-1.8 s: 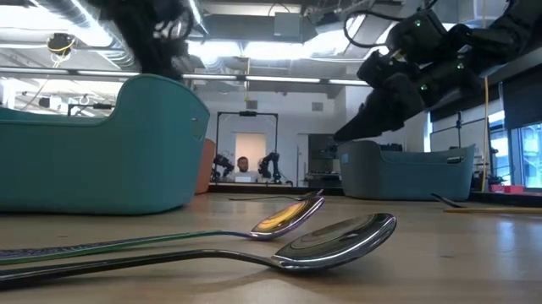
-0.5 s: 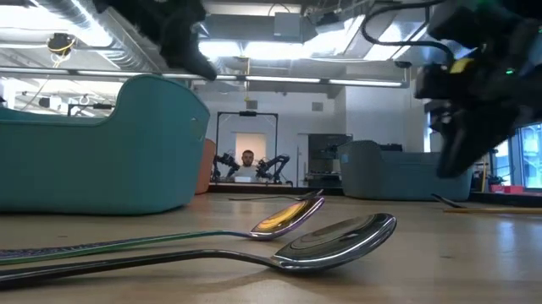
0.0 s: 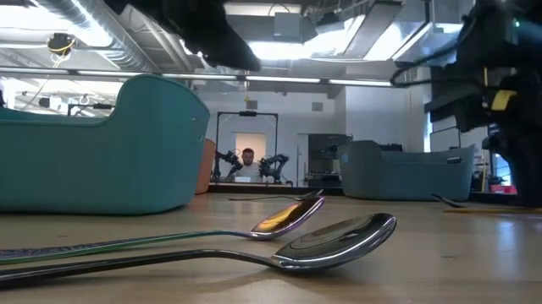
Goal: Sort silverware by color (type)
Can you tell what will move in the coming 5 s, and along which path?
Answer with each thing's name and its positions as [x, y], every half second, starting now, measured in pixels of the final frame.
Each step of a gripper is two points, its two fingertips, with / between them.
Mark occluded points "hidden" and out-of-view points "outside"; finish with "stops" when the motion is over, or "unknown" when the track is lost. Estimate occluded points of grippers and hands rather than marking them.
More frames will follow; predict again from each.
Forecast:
gold utensil: [504, 210] [506, 211] [440, 165] [359, 88] [314, 58] [303, 56] [280, 53] [243, 49] [203, 34] hidden hidden
robot's left gripper: [260, 66]/[259, 61] [283, 81]/[282, 77] [284, 80]/[284, 77] [284, 82]/[287, 76] [306, 79]/[313, 72] [316, 52]/[320, 46] [317, 46]/[318, 46] [264, 45]/[264, 45] [202, 66]/[202, 66] [166, 126]/[166, 126] [152, 160]/[152, 160]
robot's right gripper: outside/[533, 204] outside [455, 173]/[455, 173] [337, 66]/[337, 66] [303, 35]/[303, 35] [294, 21]/[294, 21] [295, 21]/[294, 24] [347, 47]/[341, 52] [370, 101]/[362, 104] [382, 124]/[373, 125] [383, 126]/[373, 127]

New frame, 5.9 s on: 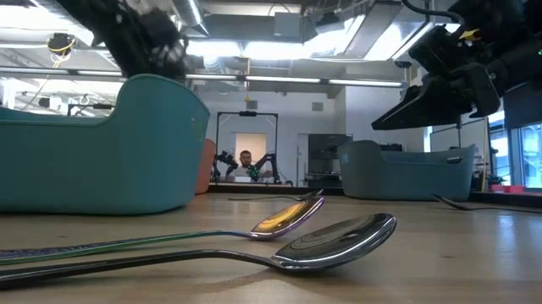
silver spoon: [280, 197] [280, 197] [280, 197] [280, 197] [280, 197] [279, 197] [271, 193] [276, 184] [298, 147] [351, 111] [385, 121]
robot's left gripper: [174, 127]/[177, 128] [220, 89]/[220, 87] [231, 51]/[230, 46] [217, 44]/[215, 38] [217, 48]/[214, 42] stops
robot's right gripper: [381, 127]/[373, 127] [371, 122]/[368, 121] [354, 136]/[357, 139] [322, 170]/[333, 174] [308, 190]/[322, 193] [306, 199]/[315, 200] [311, 197]/[312, 197] [318, 181]/[318, 181] [333, 146]/[333, 146] [381, 105]/[381, 105] [423, 108]/[423, 108]

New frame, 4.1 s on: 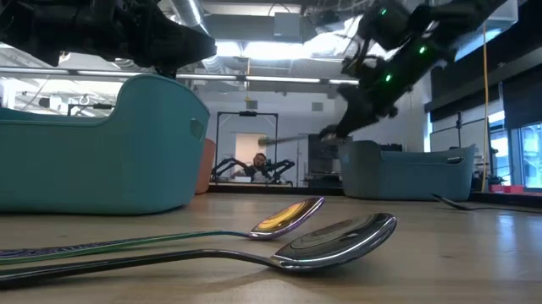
silver spoon: [303, 138] [358, 113] [391, 123] hidden hidden hidden hidden hidden hidden hidden hidden
dark metal spoon: [486, 208] [486, 208] [486, 208] [486, 208] [486, 208] [486, 208] [486, 208] [486, 208] [486, 208] [479, 202] [443, 157]
robot's right gripper: [338, 134]/[338, 134] [392, 101]/[392, 101] [419, 117]/[419, 117] [417, 158]/[417, 158] [416, 168]/[417, 167] [401, 140]/[409, 139] [434, 142]/[438, 145] [485, 183]/[488, 183] [498, 213]/[497, 210] [495, 213]/[495, 213] [446, 157]/[446, 156]

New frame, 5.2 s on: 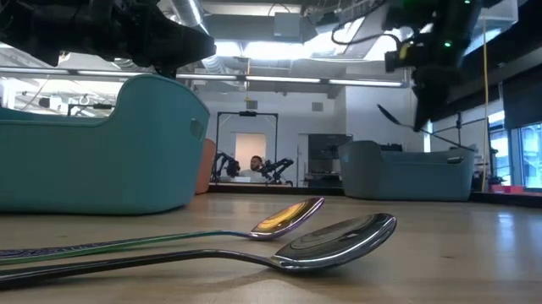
dark metal spoon: [422, 130] [403, 138] [391, 144] hidden hidden hidden hidden hidden hidden hidden hidden
robot's left gripper: [217, 48]/[214, 42] [215, 45]/[212, 39] [216, 45]/[212, 39] [216, 45]/[212, 39] [216, 45]/[212, 39] [215, 43]/[211, 37] [208, 23]/[203, 15] [209, 15]/[204, 7] [209, 13]/[204, 5] [209, 9]/[204, 0] [209, 8]/outside
robot's right gripper: [416, 130]/[416, 130] [391, 127]/[391, 127] [389, 156]/[389, 156] [390, 178]/[390, 178] [390, 159]/[393, 156] [402, 111]/[400, 114] outside/[523, 116] outside outside outside outside

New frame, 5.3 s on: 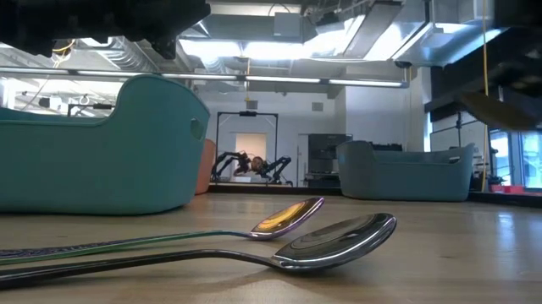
dark metal spoon: [521, 119] [430, 98] [395, 111] hidden hidden hidden hidden hidden hidden hidden hidden
robot's left gripper: [209, 6]/outside [209, 6]/outside [209, 6]/outside [209, 6]/outside [209, 7]/outside [209, 8]/outside [209, 9]/[204, 1] [209, 11]/[204, 3] [206, 7]/outside outside outside
robot's right gripper: outside [419, 96]/[419, 96] [386, 109]/[386, 109] [382, 145]/[382, 145] [384, 178]/[384, 177] [381, 173]/[384, 170] [352, 114]/[354, 113] [348, 93]/[343, 97] [364, 111]/[352, 118] [382, 151]/[363, 166] [390, 195]/[377, 218]

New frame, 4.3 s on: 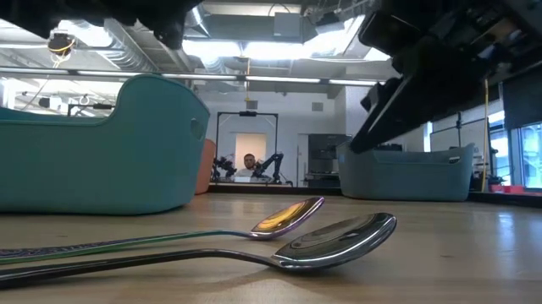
glossy black spoon: [224, 253] [224, 253] [224, 253] [226, 256] [226, 256] [226, 256] [226, 256] [306, 274] [224, 199] [284, 245] [286, 246]
robot's right gripper: [374, 140]/[357, 149] [397, 193]/[384, 208] [378, 195]/[370, 228] [360, 227]/[351, 259] [386, 264]/[378, 290] [414, 270]/[402, 302] [378, 260]/[372, 284] [371, 272]/[371, 273] [361, 253]/[361, 254] [394, 209]/[394, 209] [358, 127]/[352, 147]

